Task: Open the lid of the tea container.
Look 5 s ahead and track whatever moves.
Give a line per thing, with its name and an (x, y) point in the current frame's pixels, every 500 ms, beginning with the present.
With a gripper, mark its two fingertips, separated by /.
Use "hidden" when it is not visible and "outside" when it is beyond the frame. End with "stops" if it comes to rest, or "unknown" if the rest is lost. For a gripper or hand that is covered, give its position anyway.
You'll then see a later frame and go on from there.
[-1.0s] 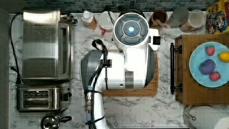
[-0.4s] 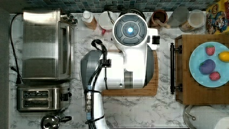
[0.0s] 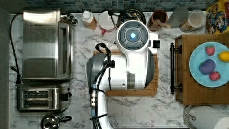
gripper: (131, 50)/(128, 47) (138, 67)/(132, 59) (147, 77)/(137, 64) (147, 76)/(138, 63) (149, 75)/(140, 62) (150, 75)/(142, 62) (147, 78)/(139, 66) (144, 78)/(136, 66) (144, 76)/(137, 66) (144, 75)/(138, 66) (144, 73)/(140, 67)

